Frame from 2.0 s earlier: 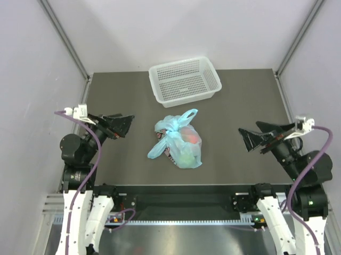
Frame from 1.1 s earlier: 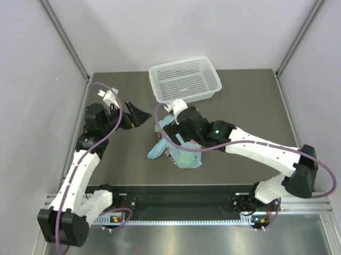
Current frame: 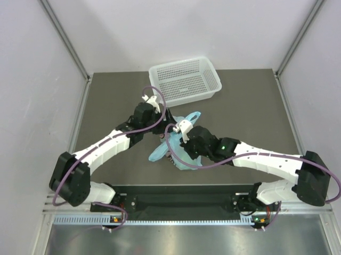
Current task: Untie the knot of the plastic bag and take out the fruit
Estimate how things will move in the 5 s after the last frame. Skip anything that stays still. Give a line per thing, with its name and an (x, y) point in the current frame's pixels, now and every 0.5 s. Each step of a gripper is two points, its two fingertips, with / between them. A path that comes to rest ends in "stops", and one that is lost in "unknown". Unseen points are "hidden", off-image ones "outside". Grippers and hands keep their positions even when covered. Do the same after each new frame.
light blue plastic bag: (178, 142) (178, 137) (180, 134) (179, 135) (180, 135) (179, 132) (183, 134) (185, 136) (183, 136) (180, 140) (175, 146)
green fruit: (186, 160) (190, 156) (195, 146) (196, 149) hidden (198, 142) (198, 143) (198, 144) (198, 145) (196, 146) (194, 149)
robot's left gripper: (168, 128)/(179, 126) (167, 121)/(167, 121) (146, 120)/(146, 120) (151, 126)/(151, 126) (151, 123)/(151, 123) (150, 122)/(150, 122) (144, 126)/(156, 121) (156, 131)/(172, 133) (158, 145)/(177, 148) (165, 147)/(165, 147) (157, 132)/(157, 132)
robot's right gripper: (185, 149)/(185, 149) (196, 146)/(196, 146) (224, 131)/(235, 131) (187, 141)/(203, 128) (178, 152)/(187, 137) (201, 132)/(201, 132) (222, 126)/(222, 126) (217, 128)/(217, 128) (216, 128)/(217, 128) (216, 129)/(217, 129) (221, 132)/(221, 132)

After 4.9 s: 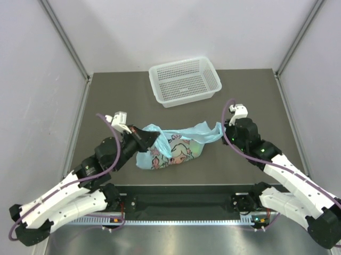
light blue plastic bag: (175, 146) (172, 141) (164, 124) (164, 126) (157, 134) (158, 136) (158, 136) (163, 123) (173, 122) (175, 132) (175, 136)
yellow-orange fruit: hidden hidden hidden hidden hidden hidden hidden hidden (173, 124) (173, 131) (174, 133)
green fruit: (194, 148) (189, 156) (172, 148) (167, 143) (169, 146) (169, 147) (169, 147) (172, 141) (163, 122) hidden hidden
robot's left gripper: (159, 132)/(159, 132) (146, 131)/(146, 131) (147, 96)/(147, 96) (152, 105)/(152, 105) (148, 116)/(148, 116) (148, 120)/(148, 120) (148, 121)/(148, 121) (151, 113)/(151, 113) (151, 136)/(156, 136) (142, 127)/(156, 129) (131, 126)/(146, 130)
robot's right gripper: (221, 132)/(221, 131) (232, 128)/(232, 128) (226, 103)/(229, 103) (202, 108)/(216, 103) (187, 132)/(202, 124) (175, 134)/(186, 123) (166, 131)/(168, 128) (171, 90)/(171, 90) (179, 104)/(179, 104) (178, 135)/(178, 135) (181, 133)/(181, 132)

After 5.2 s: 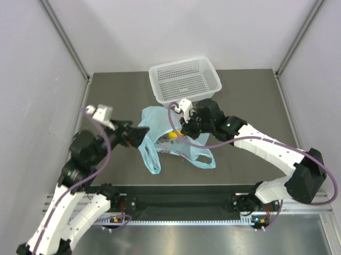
light blue plastic bag: (175, 137) (175, 137) (175, 138) (175, 138) (177, 140) (182, 146) (189, 148) (187, 146) (184, 146) (182, 145) (180, 143)
yellow-orange fruit: (174, 133) (174, 134) (174, 134) (175, 135) (176, 136) (177, 139) hidden (182, 143) stops
robot's left gripper: (133, 121)/(148, 126) (158, 124)/(171, 139) (157, 123)/(166, 132) (162, 128)/(171, 138) (167, 135)/(167, 135) (182, 144)/(182, 144) (191, 144)/(191, 144) (179, 140)/(179, 140) (176, 140)/(176, 140) (171, 143)/(171, 143) (169, 147)/(169, 147)
robot's right gripper: (181, 132)/(181, 132) (180, 134)/(180, 134) (180, 135)/(180, 135) (183, 134)/(183, 132) (186, 137)/(189, 133) (204, 132)/(204, 132) (215, 118)/(230, 115) (207, 137)/(207, 137) (184, 150)/(184, 149) (173, 141)/(184, 134) (171, 138)/(183, 131)

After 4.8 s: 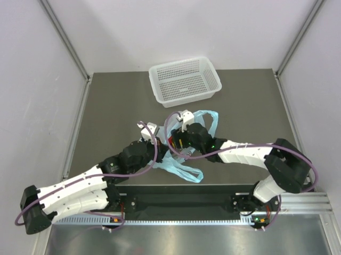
light blue plastic bag: (180, 145) (179, 141) (180, 141) (182, 142) (185, 143) (187, 143) (187, 141) (185, 145) (185, 149) stops
yellow-orange fruit: (182, 142) (182, 143) (184, 144) (187, 146) (191, 151) (192, 162) (196, 170) (199, 132) (198, 91) (199, 79) (202, 85)
robot's left gripper: (169, 146)/(169, 146) (166, 147)/(166, 147) (164, 148)/(164, 148) (164, 149)/(164, 149) (166, 149)/(166, 149) (168, 146)/(168, 146) (170, 136)/(170, 136) (174, 145)/(174, 145) (178, 153)/(178, 153) (178, 152)/(178, 152) (177, 151)/(177, 151)
robot's right gripper: (172, 139)/(183, 132) (173, 138)/(187, 131) (178, 141)/(190, 136) (184, 148)/(196, 143) (187, 148)/(197, 143) (186, 163)/(186, 154) (193, 174)/(188, 164) (195, 131)/(197, 118) (192, 78)/(205, 75) (191, 74)/(203, 72) (194, 66)/(212, 64)

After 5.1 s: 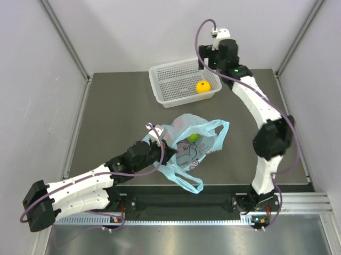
light blue plastic bag: (185, 148) (185, 145) (186, 141) (170, 123) (167, 127) (167, 134) (166, 141) (164, 142) (162, 143) stops
red fruit: hidden (175, 139) (182, 127) (171, 144) hidden hidden hidden hidden hidden hidden (156, 130)
green fruit: (193, 136) (192, 135) (194, 133) hidden hidden hidden hidden hidden hidden hidden (148, 125)
second red fruit: (180, 124) (180, 124) hidden (168, 131) hidden hidden hidden hidden hidden hidden hidden
robot's left gripper: (176, 150)/(176, 150) (173, 145)/(173, 145) (173, 118)/(173, 118) (162, 84)/(162, 84) (149, 78)/(149, 78) (170, 143)/(170, 143) (156, 116)/(176, 123) (150, 115)/(168, 119) (147, 124)/(148, 124) (138, 119)/(157, 120) (140, 121)/(156, 122)
robot's right gripper: (199, 60)/(218, 57) (210, 108)/(211, 107) (205, 137)/(205, 137) (234, 124)/(234, 124) (224, 125)/(224, 125) (222, 126)/(223, 126) (218, 127)/(222, 126) stops

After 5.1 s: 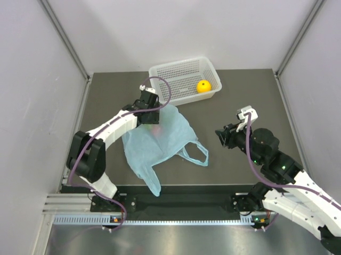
light blue plastic bag: (159, 142) (161, 142) (162, 142) (156, 143) (151, 144) (149, 143) (148, 144) (148, 145) (150, 147) (152, 148) (152, 148)
red fruit: (156, 130) (157, 129) (160, 130) (161, 137) (162, 145) hidden (160, 152) (160, 152) (163, 155) (169, 171) (173, 184)
green fruit: (148, 125) (147, 125) (147, 127) (147, 134) (148, 141) (146, 144) (149, 150) (152, 154) hidden hidden hidden
second red fruit: hidden hidden (159, 118) (157, 124) (156, 130) (156, 128) hidden hidden hidden hidden hidden
robot's left gripper: (143, 119)/(155, 120) (150, 119)/(150, 119) (155, 108)/(155, 108) (154, 111)/(154, 111) (143, 118)/(143, 118) (144, 122)/(144, 122) (148, 127)/(148, 127) (148, 134)/(148, 134) stops
robot's right gripper: (216, 129)/(224, 126) (217, 129)/(224, 126) (217, 129)/(224, 126) (203, 141)/(207, 137) (177, 172)/(180, 166) (161, 164)/(166, 157) (159, 153)/(169, 143) (154, 152)/(165, 140) (159, 152)/(167, 143) (163, 178)/(164, 167) (169, 139)/(171, 129)

